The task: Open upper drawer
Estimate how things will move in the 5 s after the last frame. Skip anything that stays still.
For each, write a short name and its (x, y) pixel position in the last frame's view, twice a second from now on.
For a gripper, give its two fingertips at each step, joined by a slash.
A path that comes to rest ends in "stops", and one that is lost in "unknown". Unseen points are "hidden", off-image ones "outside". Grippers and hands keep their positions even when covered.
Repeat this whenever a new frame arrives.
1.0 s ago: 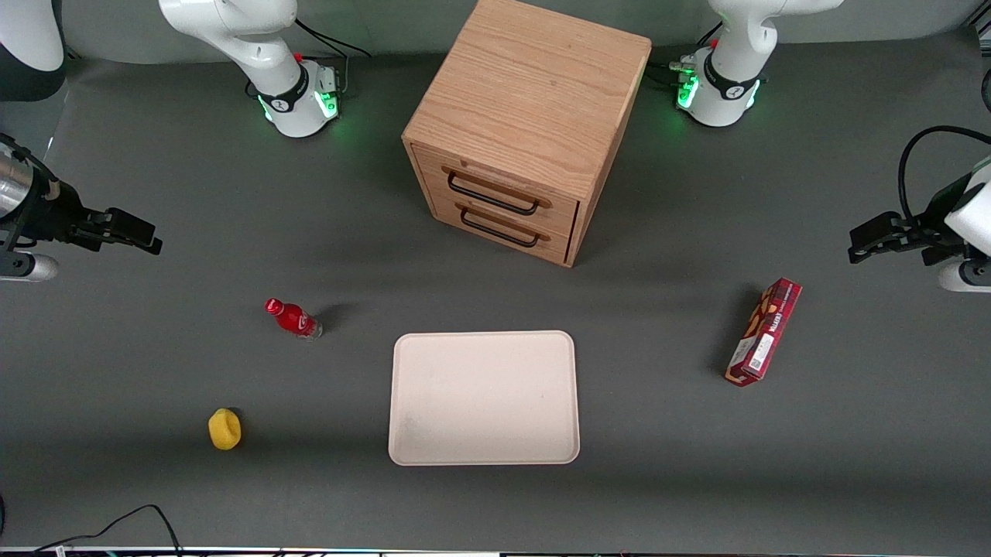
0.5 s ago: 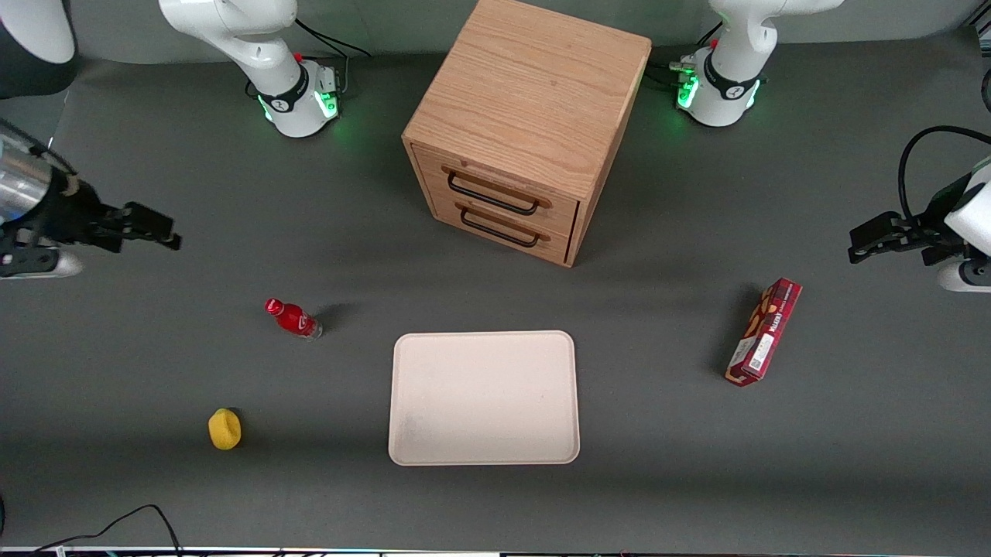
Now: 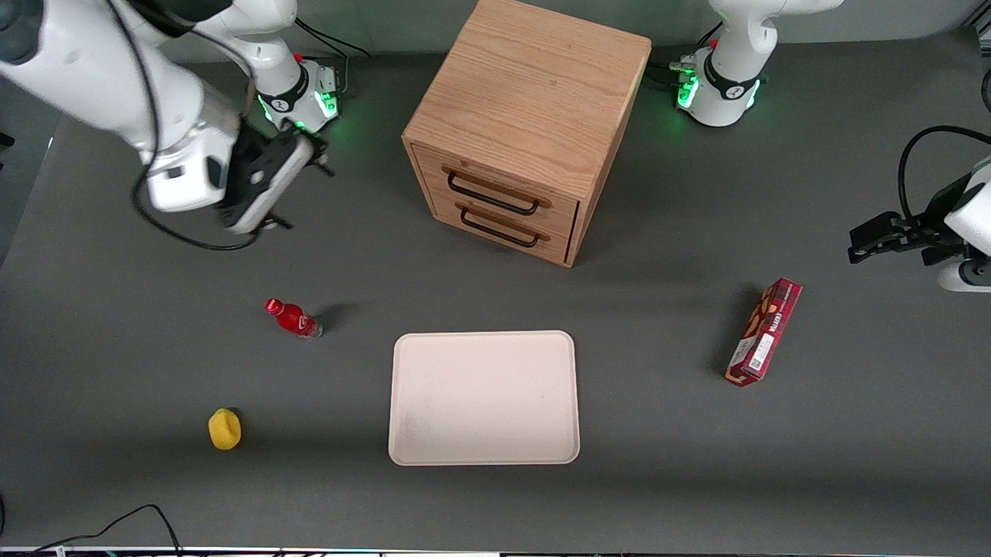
wooden upper drawer with black handle: (522, 128) (522, 128) (522, 128) (522, 128) (522, 128) (521, 132) (519, 136) (508, 157) (502, 170) (498, 178) (493, 192)
gripper: (287, 225)/(326, 177) (395, 226)/(421, 175) (474, 221)/(502, 178) (466, 231)/(493, 189) (464, 236)/(490, 196) (466, 238)/(491, 197) (465, 242)/(489, 201) (437, 269)/(462, 229) (426, 281)/(452, 241) (423, 286)/(450, 247) (413, 296)/(442, 258)

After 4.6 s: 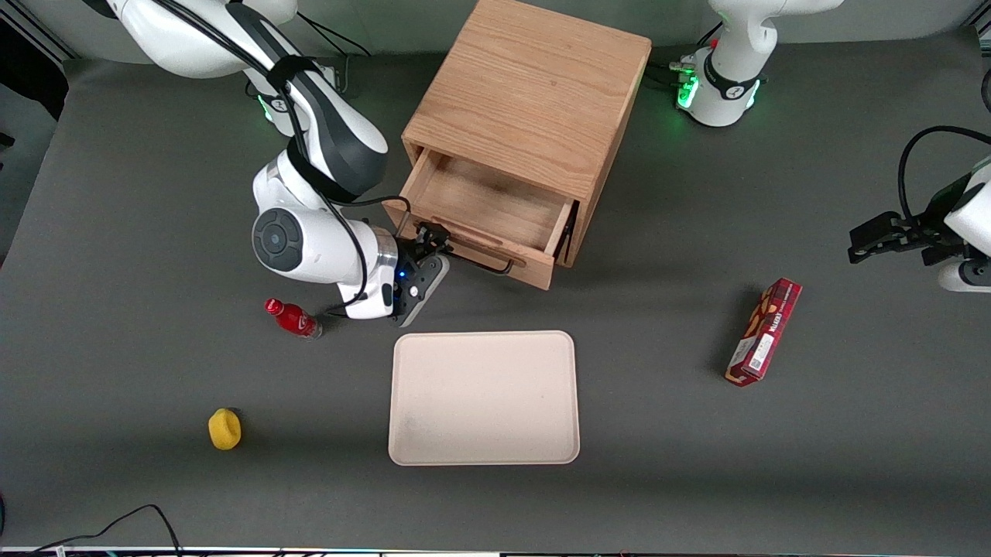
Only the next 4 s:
wooden upper drawer with black handle: (497, 181) (492, 196) (485, 211) (477, 222) (470, 231) (467, 238) (468, 243) stops
gripper: (421, 287)/(449, 249) (407, 301)/(436, 263) (390, 313)/(420, 276) (377, 323)/(408, 286) (366, 332)/(398, 295) (357, 340)/(389, 303) (352, 344)/(384, 307) (352, 329)/(383, 290) (265, 295)/(306, 261)

